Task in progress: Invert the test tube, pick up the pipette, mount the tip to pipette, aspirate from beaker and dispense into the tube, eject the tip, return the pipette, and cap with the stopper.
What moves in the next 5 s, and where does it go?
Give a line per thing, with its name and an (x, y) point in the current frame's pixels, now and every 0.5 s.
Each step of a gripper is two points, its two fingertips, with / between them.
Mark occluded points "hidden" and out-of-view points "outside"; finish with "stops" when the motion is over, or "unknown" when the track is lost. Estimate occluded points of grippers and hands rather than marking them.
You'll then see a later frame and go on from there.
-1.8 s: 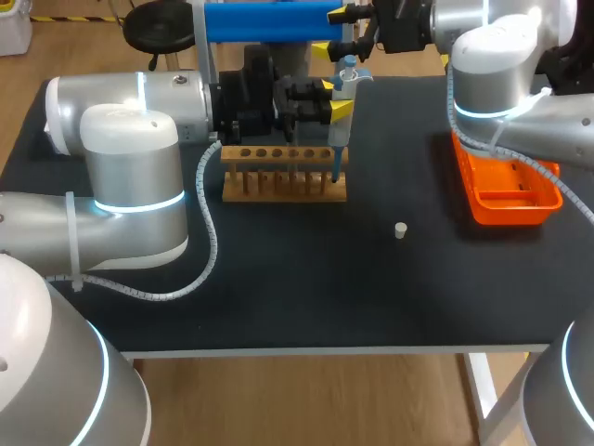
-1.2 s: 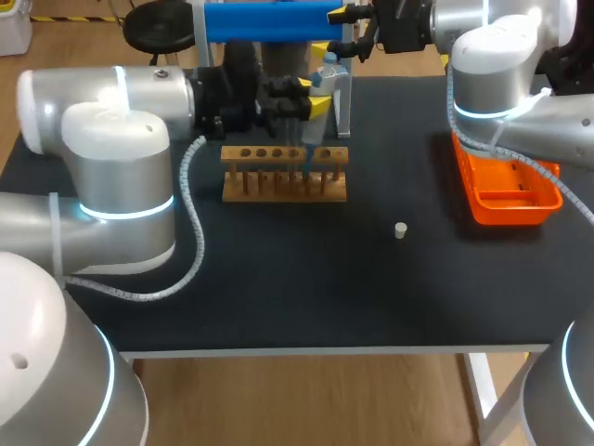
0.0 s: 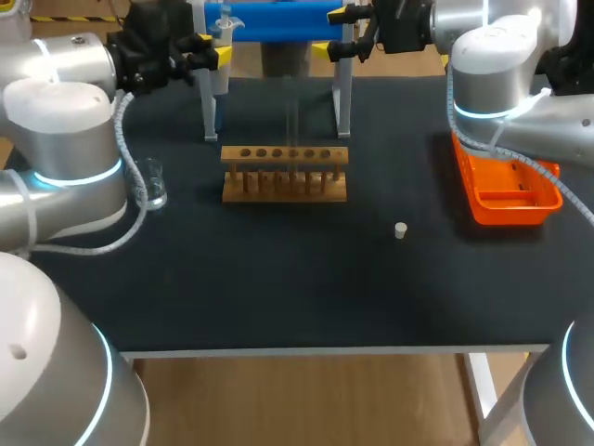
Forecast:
white and blue pipette: (222, 61) (223, 56) (223, 50) (223, 44) (220, 41) (221, 39) (226, 38) stops
robot's left gripper: (222, 42)/(230, 49) (220, 28)/(229, 33) (224, 19)/(234, 23) (218, 12)/(229, 15) (214, 11)/(226, 12) (214, 13)/(225, 13) (217, 12)/(229, 12) (220, 13)/(231, 13) (220, 18)/(232, 18) (221, 24)/(232, 24) (211, 21)/(245, 20)

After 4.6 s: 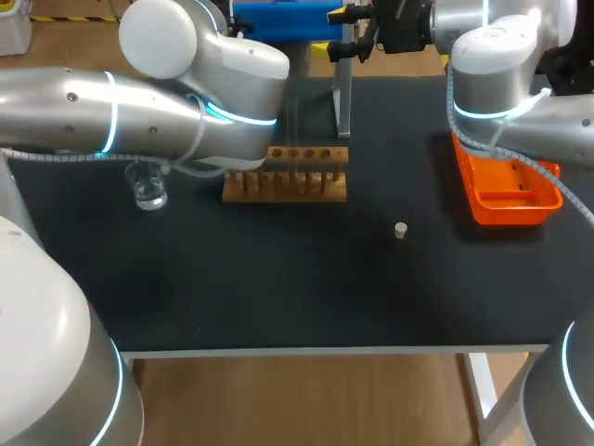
robot's left gripper: (221, 24)/(233, 24) (210, 18)/(250, 17) (214, 15)/(257, 19) (232, 25)/(271, 41) (261, 53)/(285, 81) (277, 76)/(288, 104) (294, 85)/(300, 115) (300, 104)/(310, 133) (301, 108)/(311, 138) (305, 111)/(314, 141) (305, 113)/(313, 142)

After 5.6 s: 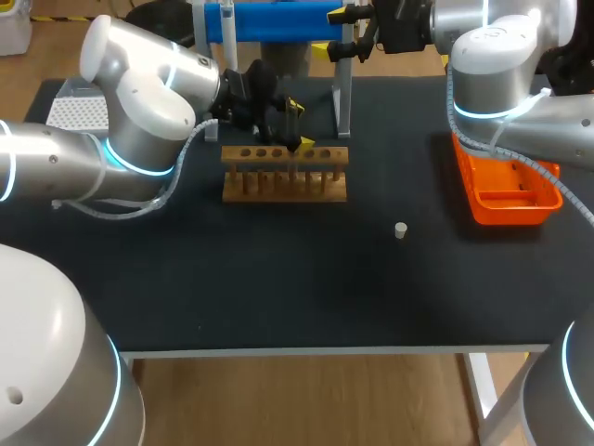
robot's right gripper: (311, 48)/(324, 21) (310, 48)/(324, 20) (354, 62)/(369, 31) (412, 131)/(427, 100) (437, 185)/(453, 154) (426, 219)/(445, 189) (414, 240)/(435, 210) (407, 244)/(429, 215) (396, 241)/(418, 213) (389, 239)/(412, 212) (389, 237)/(409, 214)

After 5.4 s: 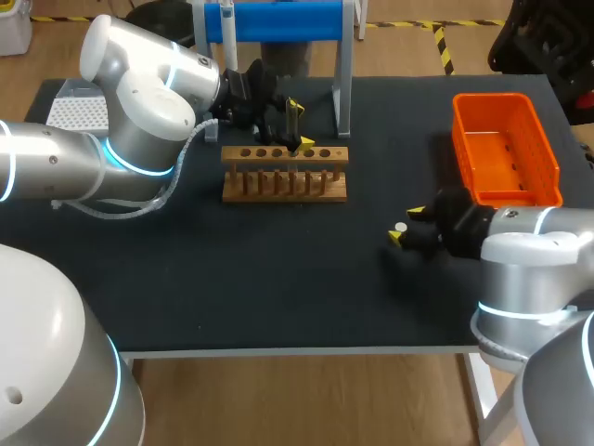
small white stopper: (400, 230) (400, 230) (400, 230) (400, 229) (399, 227) (395, 212) (389, 178) (384, 151) (385, 149) (381, 147) (351, 125)
robot's right gripper: (389, 235)/(405, 217) (390, 231)/(400, 220) (390, 233)/(400, 221) (389, 233)/(399, 222) (391, 229)/(396, 224) (386, 215)/(391, 210) (382, 177)/(385, 171) (375, 152)/(378, 145) (376, 151)/(378, 144) (370, 151)/(373, 144) (342, 128)/(343, 121)

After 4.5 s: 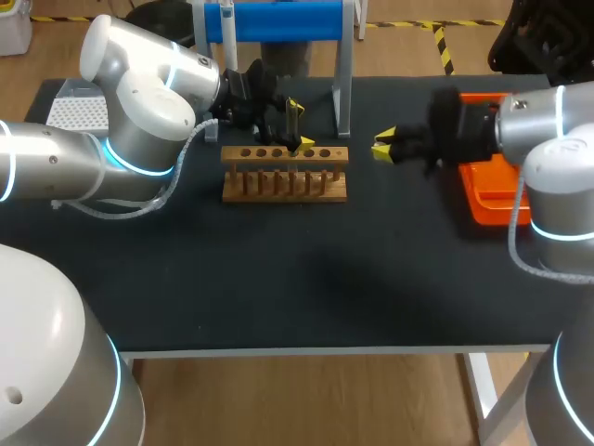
small white stopper: (381, 147) (351, 125) (325, 111) (313, 101) (311, 100) (303, 96) (299, 94) (295, 94) stops
robot's right gripper: (370, 151)/(373, 144) (342, 128)/(343, 121) (316, 115)/(317, 108) (304, 106)/(305, 99) (303, 106)/(303, 99) (294, 100)/(295, 93) (291, 98)/(292, 91) (287, 97)/(289, 91) stops

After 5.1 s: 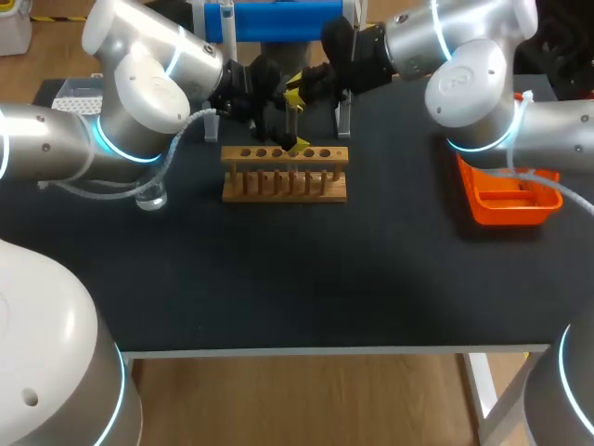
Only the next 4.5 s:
robot's right gripper: (283, 97)/(285, 91) (283, 99)/(285, 93) (282, 95)/(284, 89) (283, 101)/(284, 95) (284, 109)/(286, 102) (290, 116)/(296, 87) (299, 106)/(304, 77) (299, 90)/(300, 84) (289, 85)/(289, 85) (285, 90)/(285, 90)

